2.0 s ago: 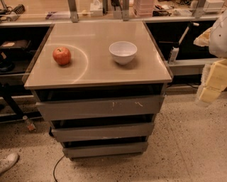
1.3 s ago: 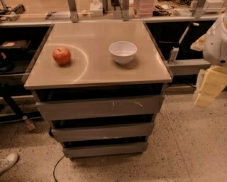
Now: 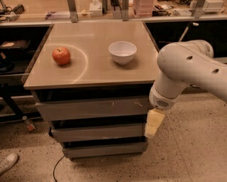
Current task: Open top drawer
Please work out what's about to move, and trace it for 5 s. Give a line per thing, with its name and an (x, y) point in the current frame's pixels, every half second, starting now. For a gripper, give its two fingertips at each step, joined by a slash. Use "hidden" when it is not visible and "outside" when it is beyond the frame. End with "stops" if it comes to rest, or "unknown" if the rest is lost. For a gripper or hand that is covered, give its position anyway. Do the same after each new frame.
gray top drawer: (100, 101) (100, 101) (100, 101) (100, 101) (100, 101) (100, 101) (100, 101) (100, 102) (100, 102) (100, 103) (100, 107)
yellow-fingered robot gripper: (149, 137)/(153, 86) (149, 138)/(153, 87) (143, 133)/(149, 87) (138, 128)/(145, 87) (136, 128)/(144, 88) (135, 127)/(143, 90) (133, 124)/(141, 91) (131, 126)/(139, 94) (131, 129)/(140, 97) (132, 131)/(140, 100) (137, 139)/(145, 105)

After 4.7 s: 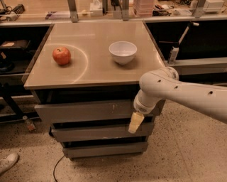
gray top drawer: (100, 103) (100, 109) (100, 114) (100, 114) (100, 114) (100, 116) (99, 119) (100, 122) (100, 125) stops
yellow-fingered robot gripper: (132, 132)/(140, 101) (140, 143)/(148, 107) (149, 154)/(157, 113) (148, 151)/(156, 110) (143, 151)/(151, 111) (140, 155)/(148, 116) (142, 161)/(150, 121) (147, 171)/(156, 128) (149, 176)/(159, 133) (149, 175)/(158, 132) (150, 178)/(159, 134)

